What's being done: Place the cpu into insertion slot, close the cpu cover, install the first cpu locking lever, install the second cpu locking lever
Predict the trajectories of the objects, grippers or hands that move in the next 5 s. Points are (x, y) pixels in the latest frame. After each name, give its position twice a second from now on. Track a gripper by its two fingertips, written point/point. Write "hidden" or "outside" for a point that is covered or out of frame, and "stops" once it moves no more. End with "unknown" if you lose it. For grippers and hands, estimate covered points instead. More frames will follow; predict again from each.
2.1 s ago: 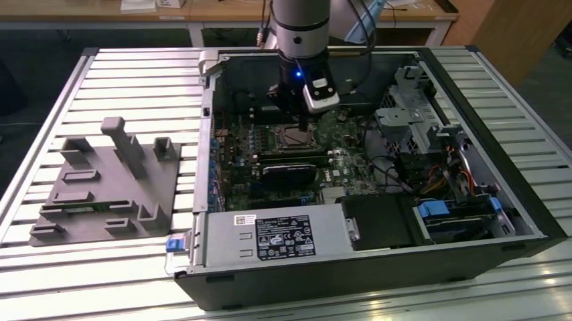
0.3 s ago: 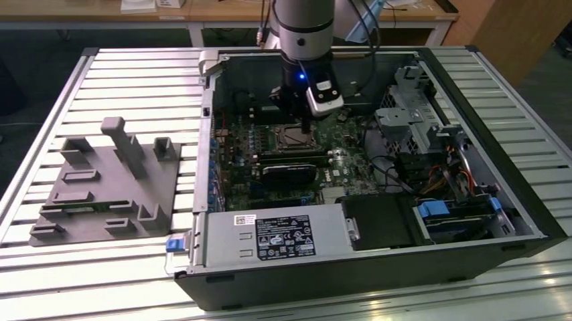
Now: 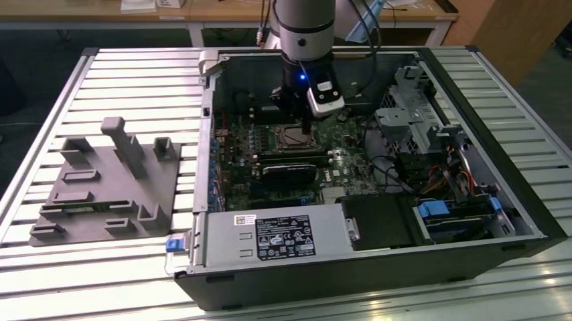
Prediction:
gripper: (307, 136)/(307, 136) (308, 138)/(308, 138) (308, 140)/(308, 140) (305, 141)/(305, 141) (303, 143)/(303, 143) (300, 144)/(299, 144) (297, 145)/(296, 145) stops

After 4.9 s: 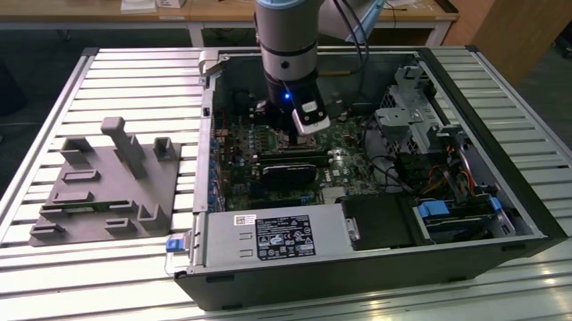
gripper: (295, 146)/(294, 146) (294, 147)/(294, 147) (294, 147)/(294, 147) (294, 147)/(293, 147) (292, 147)/(291, 147) (290, 148)/(290, 147) (288, 149)/(288, 149) (287, 150)/(286, 150) (285, 151)/(285, 151) stops

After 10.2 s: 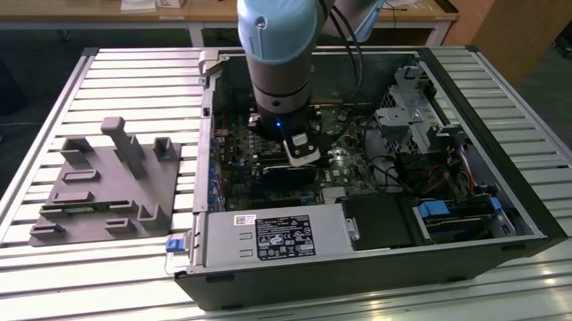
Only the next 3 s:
gripper: (287, 152)/(287, 152) (292, 151)/(291, 151) (295, 149)/(295, 149) (296, 146)/(296, 146) (295, 141)/(295, 141) stops

